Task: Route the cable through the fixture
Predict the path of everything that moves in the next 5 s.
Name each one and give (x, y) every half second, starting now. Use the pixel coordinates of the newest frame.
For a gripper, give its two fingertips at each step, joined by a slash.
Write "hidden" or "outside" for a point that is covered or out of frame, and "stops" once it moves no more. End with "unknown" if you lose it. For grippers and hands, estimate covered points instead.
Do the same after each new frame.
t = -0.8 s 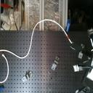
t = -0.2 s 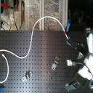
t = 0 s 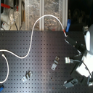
white cable with red mark: (31, 42) (31, 41) (31, 41) (31, 41) (31, 41) stops
robot's right gripper: (79, 54)/(79, 53) (79, 49)/(80, 48) (81, 50)/(82, 49) (80, 51)/(80, 50) (75, 51)/(75, 50) (74, 52)/(75, 51) (70, 53)/(70, 52) (68, 53)/(69, 53) (68, 52)/(68, 51) (67, 51)/(68, 50) (70, 51)/(70, 51)

